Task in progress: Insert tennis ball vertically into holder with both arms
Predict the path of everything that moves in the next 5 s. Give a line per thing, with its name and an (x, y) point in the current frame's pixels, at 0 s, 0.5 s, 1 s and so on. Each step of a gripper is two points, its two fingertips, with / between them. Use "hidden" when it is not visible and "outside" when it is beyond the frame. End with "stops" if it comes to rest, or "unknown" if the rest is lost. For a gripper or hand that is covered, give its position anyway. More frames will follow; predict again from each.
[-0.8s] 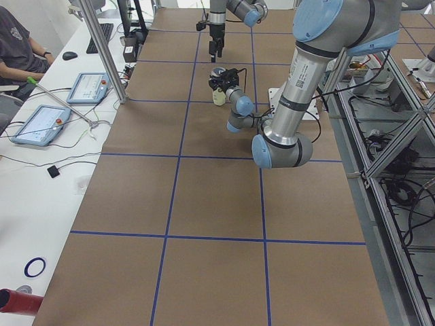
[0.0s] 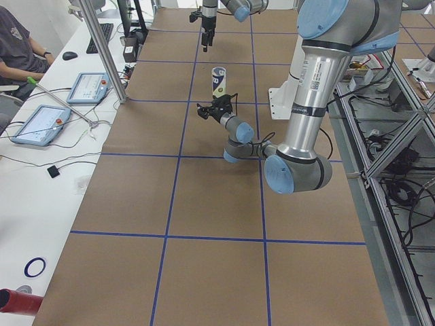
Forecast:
robot's left gripper: (199, 103)/(213, 96) (177, 137)/(189, 125) (150, 166)/(161, 153) (139, 192)/(148, 175) (151, 192)/(154, 172) (177, 205)/(181, 184) (197, 211)/(198, 189) (191, 208)/(193, 186) (188, 212)/(191, 189) (186, 214)/(189, 191) (186, 215)/(189, 192)
robot's right gripper: (206, 52)/(211, 46) (200, 43)/(203, 36) (194, 35)/(195, 28) (189, 31)/(190, 23) (190, 23)/(191, 17) (203, 15)/(202, 9) (207, 11)/(206, 6) (209, 9)/(208, 3) (210, 9)/(209, 3) (211, 10)/(211, 4) (213, 10)/(212, 4)

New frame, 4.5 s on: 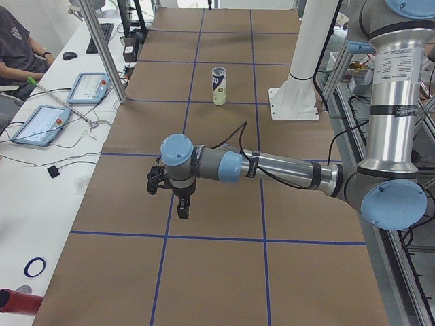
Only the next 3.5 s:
robot's left gripper: (186, 214)/(189, 191) (186, 215)/(189, 192) (186, 211)/(190, 189) (187, 208)/(191, 185) (187, 204)/(191, 182) stops

